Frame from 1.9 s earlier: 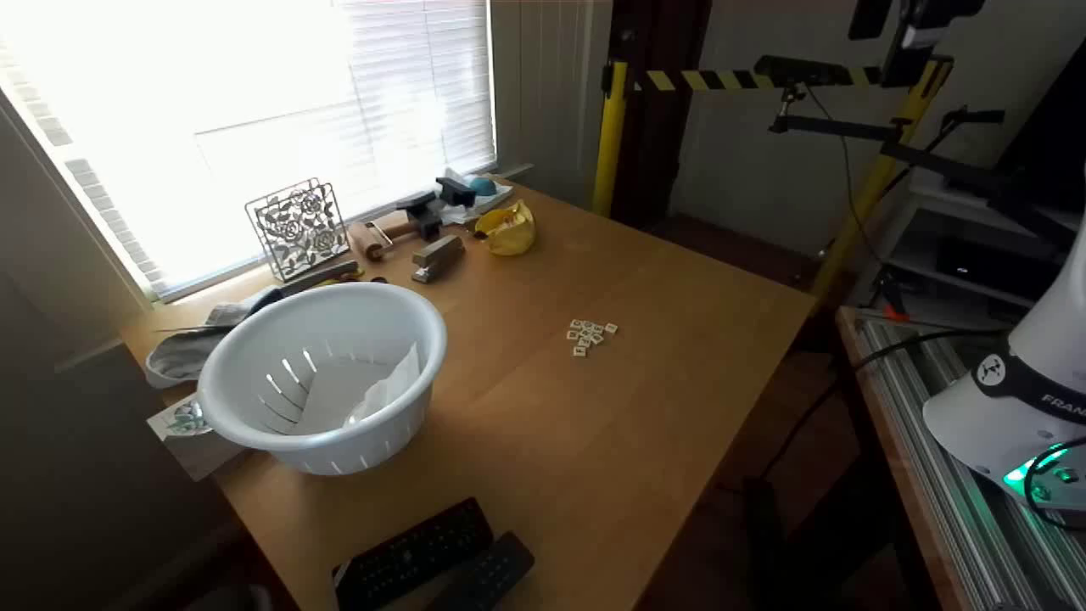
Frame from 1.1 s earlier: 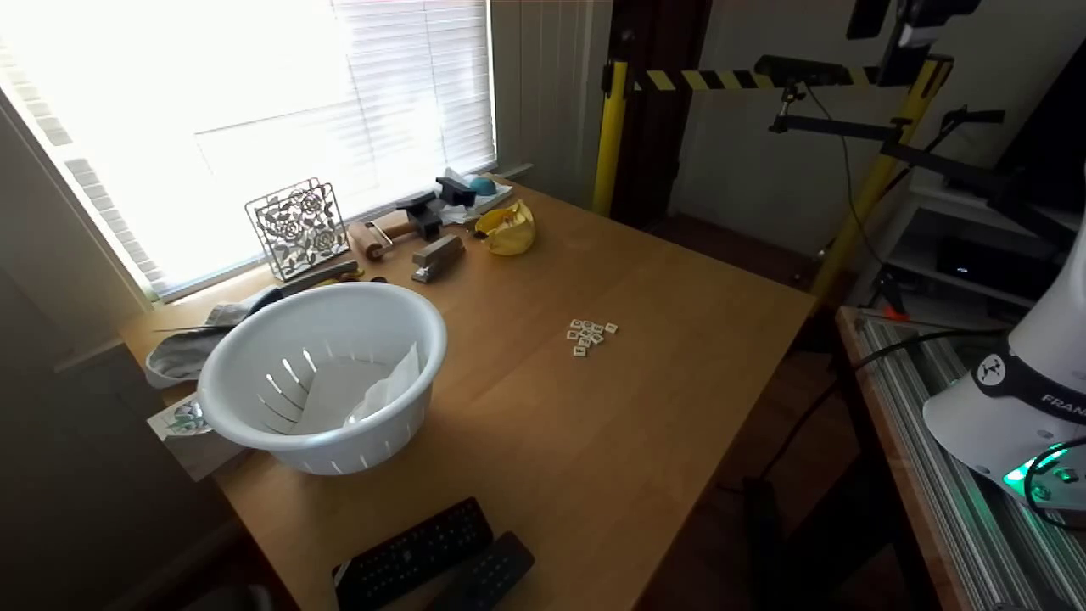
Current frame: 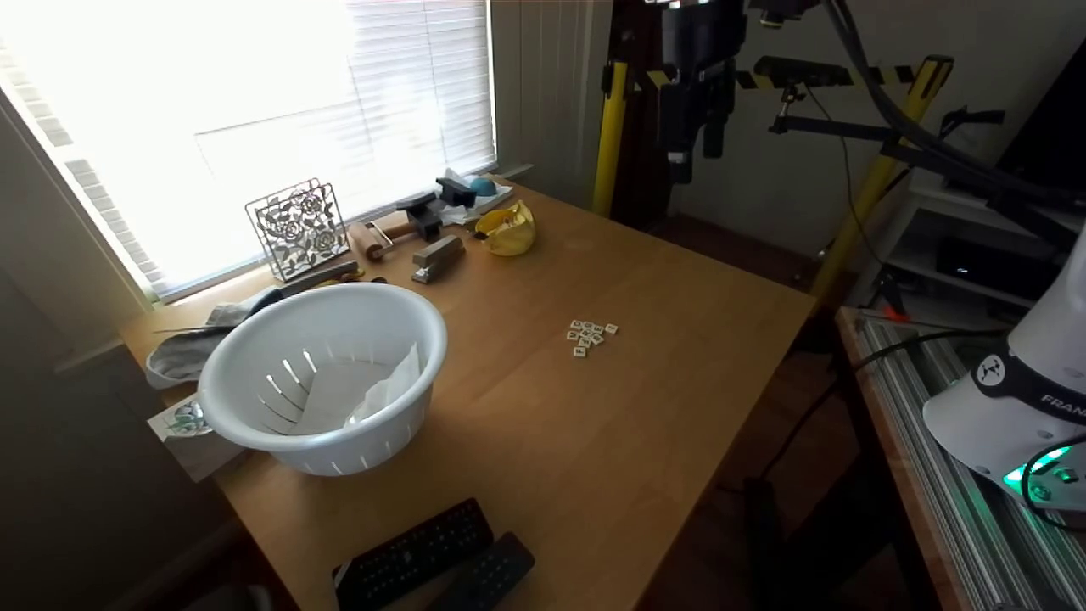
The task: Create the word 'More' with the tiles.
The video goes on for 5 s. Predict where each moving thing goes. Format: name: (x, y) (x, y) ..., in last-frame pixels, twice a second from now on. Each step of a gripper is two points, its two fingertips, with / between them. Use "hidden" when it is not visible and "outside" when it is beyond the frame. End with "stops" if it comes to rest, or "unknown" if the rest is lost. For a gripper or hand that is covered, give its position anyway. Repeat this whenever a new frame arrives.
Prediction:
gripper: (711, 153)/(681, 177) (705, 153)/(673, 176) (663, 193)/(630, 217) (642, 235)/(615, 263) (635, 230)/(610, 259) (592, 255)/(578, 288) (581, 300)/(573, 323) (572, 323)/(570, 329) (570, 334)/(570, 334) stops

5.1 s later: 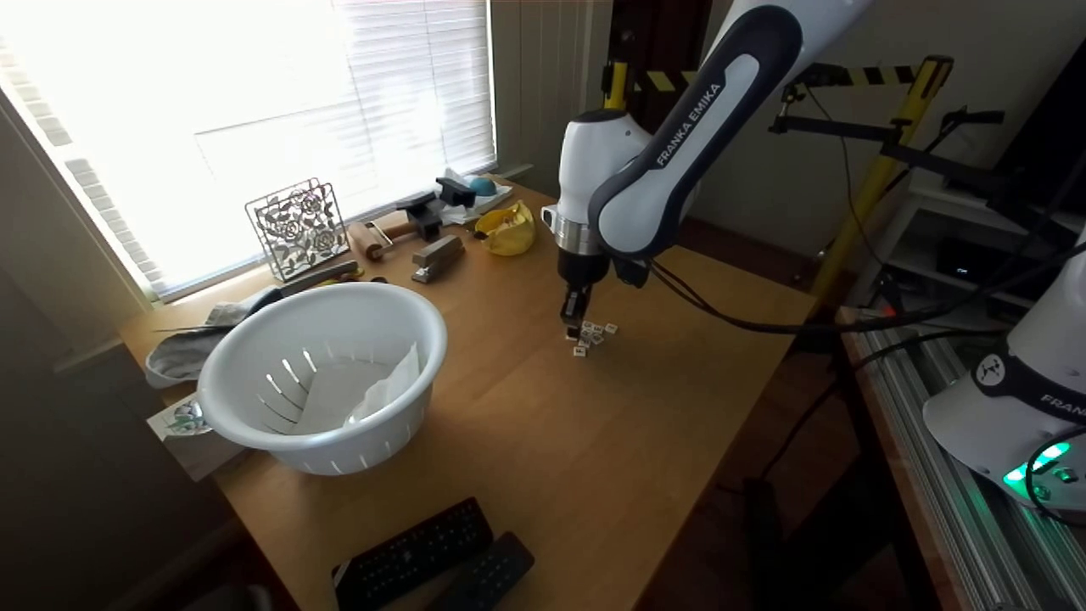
gripper: (574, 334)/(574, 335) (565, 334)/(564, 335) (554, 334)/(554, 335) (552, 327)/(552, 328) (563, 320)/(563, 320) (577, 325)/(577, 325) (578, 324)/(578, 325) (575, 329)/(575, 329) (574, 330)/(574, 330) (569, 328)/(569, 329) (563, 328)/(562, 328)

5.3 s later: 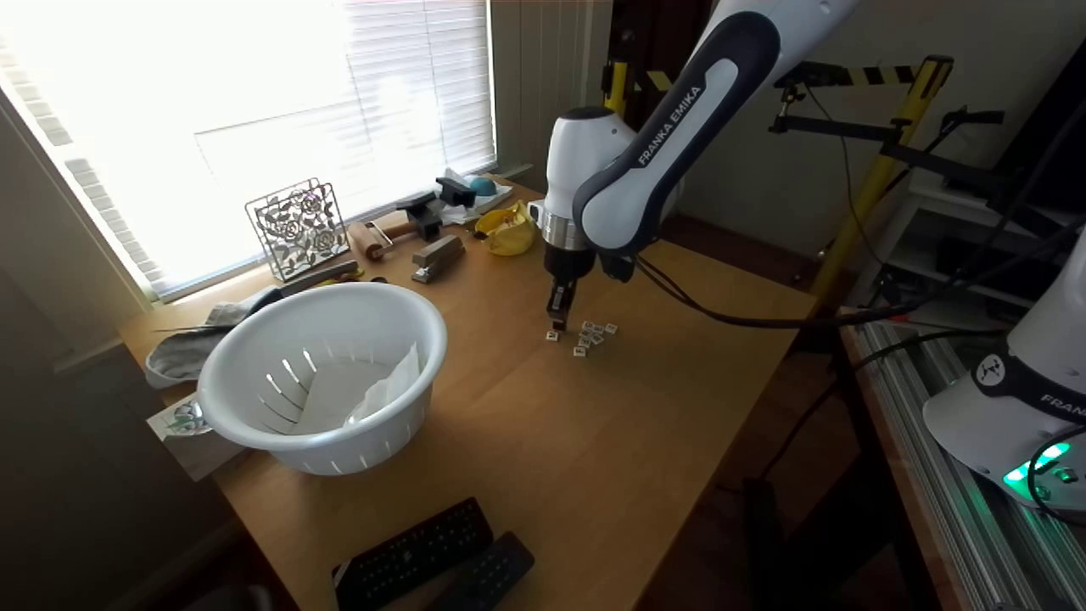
gripper: (560, 328)/(560, 329) (560, 329)/(559, 329) (559, 329)/(559, 329) (558, 330)/(558, 330) (554, 325)/(554, 326) (564, 320)/(564, 321) (584, 318)/(584, 318) (592, 323)/(592, 324) (593, 327)/(593, 327) (588, 332)/(588, 332) (583, 332)/(583, 332)

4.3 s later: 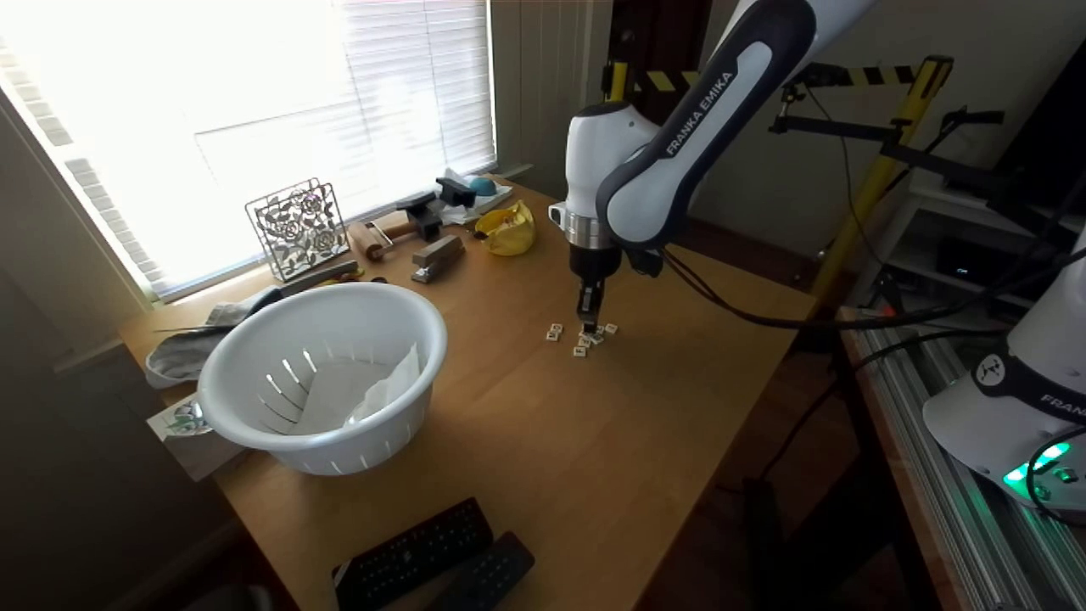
cream letter tile: (585, 333) (581, 331) (576, 329) (571, 326) (567, 324) (565, 323) stops
gripper: (590, 330)/(590, 330) (585, 333)/(585, 333) (579, 329)/(579, 329) (575, 324)/(575, 324) (571, 322)/(571, 322) (568, 321)/(568, 322) stops

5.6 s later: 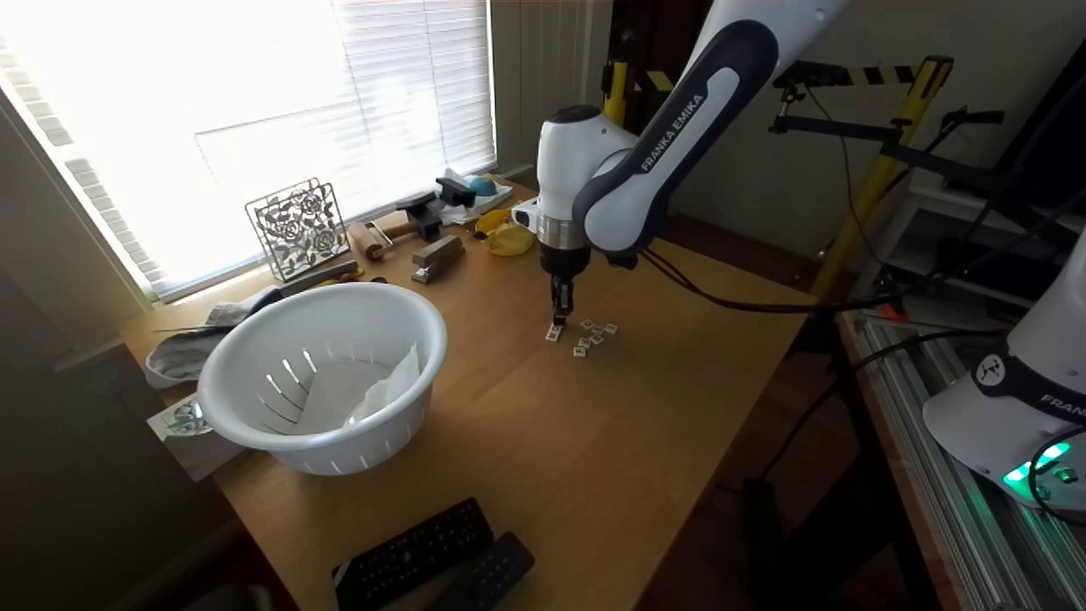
gripper: (559, 323)/(559, 323) (552, 318)/(552, 319) (560, 313)/(560, 313) (580, 312)/(580, 313) (585, 317)/(585, 317) (588, 324)/(588, 324) (592, 321)/(592, 321) (597, 314)/(597, 315) (601, 315)/(601, 316) (603, 318)/(603, 318) (604, 324)/(604, 324)

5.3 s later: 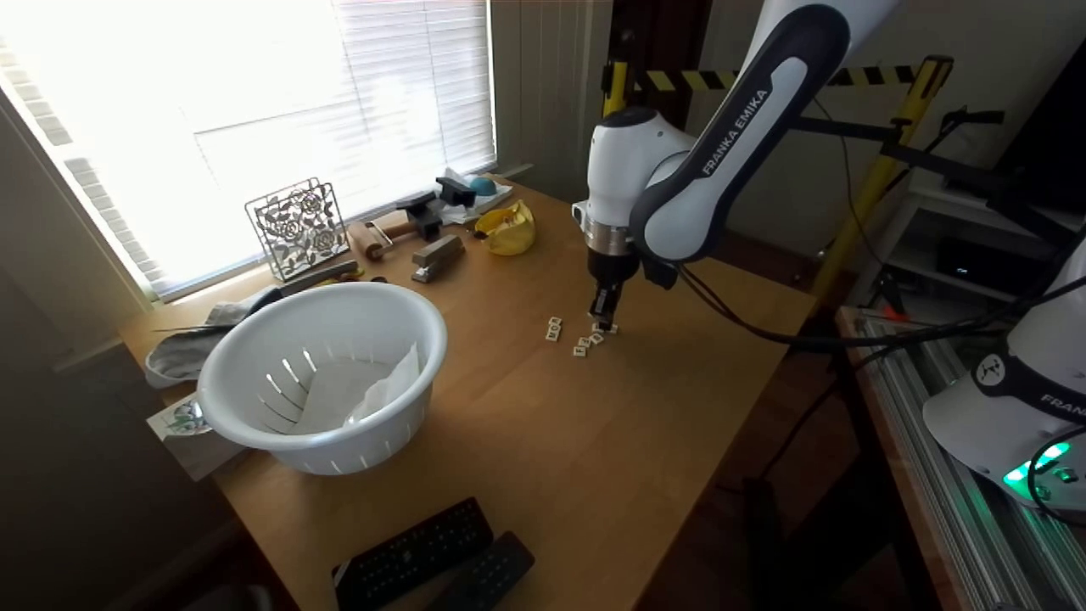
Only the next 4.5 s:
cream letter tile: (597, 328) (591, 325) (584, 322) (578, 318) stops
gripper: (605, 328)/(605, 328) (600, 328)/(600, 329) (591, 322)/(591, 323) (584, 319)/(584, 319) (581, 316)/(581, 317) stops

